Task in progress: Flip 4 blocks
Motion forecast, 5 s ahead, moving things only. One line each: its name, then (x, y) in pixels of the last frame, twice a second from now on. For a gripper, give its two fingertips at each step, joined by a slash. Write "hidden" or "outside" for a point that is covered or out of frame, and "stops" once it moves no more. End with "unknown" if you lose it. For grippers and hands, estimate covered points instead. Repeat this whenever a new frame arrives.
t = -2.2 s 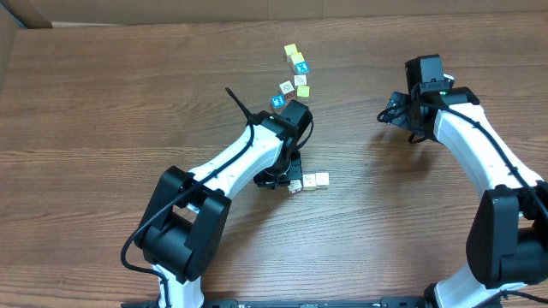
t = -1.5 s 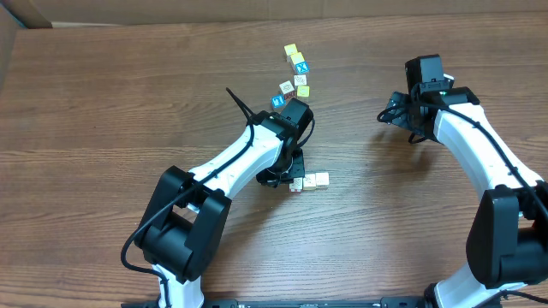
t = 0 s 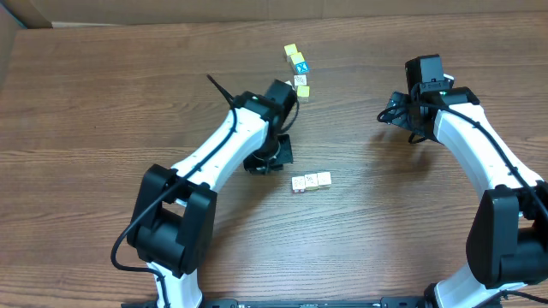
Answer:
wooden block with blue face: hidden (278, 103) (278, 103) (278, 103) hidden hidden hidden (259, 133) (207, 169) stops
robot's left gripper: (271, 169)/(273, 169) (264, 155)/(269, 154) (249, 97)/(291, 92) (254, 90)/(286, 84) (270, 110)/(287, 107) (273, 106)/(287, 104) (270, 115)/(277, 114) (247, 120)/(272, 116) (237, 140)/(259, 138) (187, 146)/(213, 141) (189, 162)/(215, 153)

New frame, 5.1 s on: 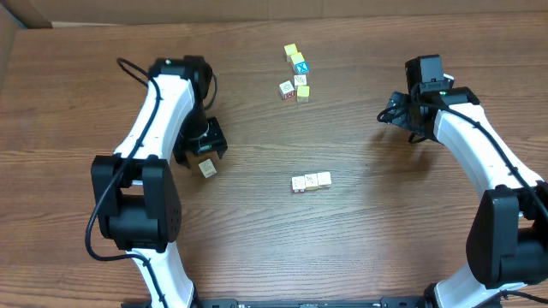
wooden block with blue face: (207, 169) (207, 169) (211, 169) (230, 167) (260, 172) (262, 173) (263, 173) (263, 173) (266, 178) (269, 182) (269, 182)
robot's left gripper: (193, 167)/(218, 159) (202, 170)/(221, 164) (208, 168)/(215, 166) (228, 166)/(236, 165) (256, 174)/(261, 173) (263, 185)/(264, 185) (254, 159)/(254, 159) (250, 159)/(250, 159) (268, 171)/(268, 171) (265, 167)/(265, 167) (255, 175)/(255, 175)

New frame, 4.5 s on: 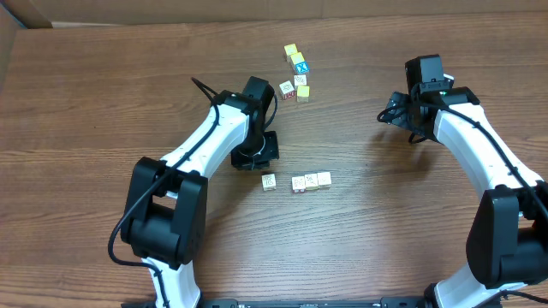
wooden block with blue face: (269, 182) (269, 182) (274, 182) (277, 183) (282, 183) (287, 184) stops
robot's left gripper: (265, 167)/(265, 167) (255, 175)/(255, 175) (264, 179)/(264, 179) (261, 184)/(261, 184) (274, 187)/(274, 187) (276, 185)/(277, 185) (277, 185)/(277, 185) (272, 194)/(272, 194) (272, 193)/(272, 193) (274, 176)/(274, 176) (280, 153)/(280, 153)

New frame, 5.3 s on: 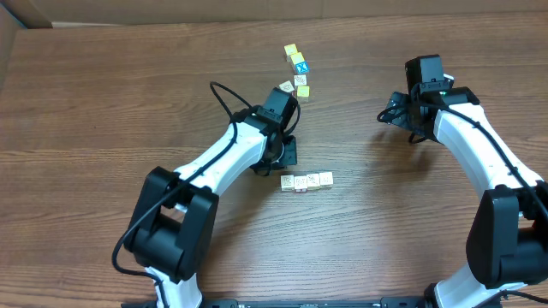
robot's left gripper: (282, 164)/(282, 164) (283, 169)/(283, 169) (283, 173)/(283, 173) (282, 175)/(283, 175) (276, 170)/(276, 170) (274, 185)/(274, 184) (275, 185)/(275, 185) (258, 168)/(258, 167) (261, 158)/(261, 158) (260, 160)/(261, 160) (255, 171)/(255, 171)

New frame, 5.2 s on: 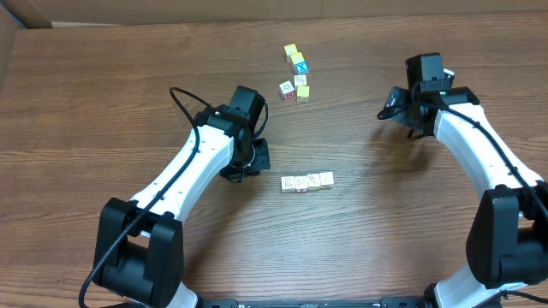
robot's left gripper: (255, 171)/(255, 171) (256, 176)/(257, 176) (258, 171)/(258, 171) (257, 179)/(257, 179) (261, 181)/(261, 181) (269, 182)/(269, 182) (271, 185)/(271, 185) stops
robot's right gripper: (395, 107)/(434, 121) (384, 117)/(403, 124) (372, 150)/(372, 150) (351, 166)/(351, 166) (340, 173)/(340, 173) (342, 179)/(342, 179) (341, 177)/(341, 177) (340, 178)/(340, 178) (337, 178)/(337, 178) (333, 180)/(333, 180) (330, 180)/(330, 181)

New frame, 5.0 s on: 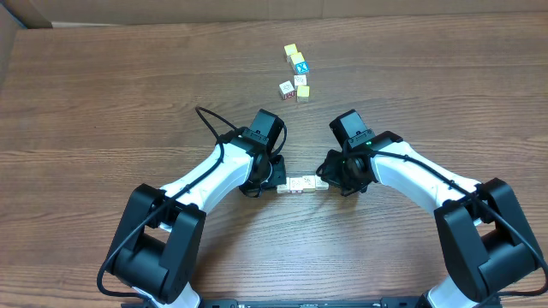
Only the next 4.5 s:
wooden block with blue face: (283, 186) (277, 181) (270, 174) (270, 168) (271, 163) stops
wooden block with red marking: (296, 185) (289, 181) (282, 175) (280, 174) stops
pale wooden block: (309, 183) (302, 180) (295, 177) (291, 178) (285, 180) stops
pale wooden block: (322, 182) (314, 179) (307, 179) (302, 184) (295, 188) hidden hidden hidden hidden hidden
robot's left gripper: (273, 184)/(273, 184) (266, 179)/(266, 179) (259, 169)/(260, 169) (259, 161)/(260, 160) (260, 152)/(262, 151) (263, 149)/(266, 149) (263, 150)/(266, 149) (265, 151)/(266, 151) stops
robot's right gripper: (330, 180)/(330, 181) (322, 177)/(323, 177) (316, 179)/(316, 179) (310, 186)/(311, 187) (296, 198)/(298, 199) (284, 203)/(285, 204) (283, 203)/(287, 208) (285, 206)/(289, 210) stops

